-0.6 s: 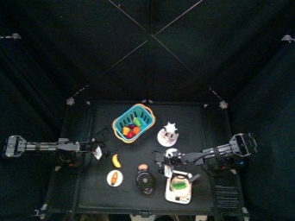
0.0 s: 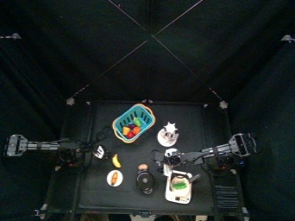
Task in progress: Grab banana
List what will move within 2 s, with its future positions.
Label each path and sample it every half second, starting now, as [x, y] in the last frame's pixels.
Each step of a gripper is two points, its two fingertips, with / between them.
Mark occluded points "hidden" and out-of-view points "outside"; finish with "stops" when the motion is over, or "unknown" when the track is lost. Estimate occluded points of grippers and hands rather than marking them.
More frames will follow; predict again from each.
robot's left gripper: [110, 151]/[114, 156] [108, 150]/[114, 155] [106, 153]/[114, 156] [110, 160]/[119, 162] [112, 161]/[122, 164]

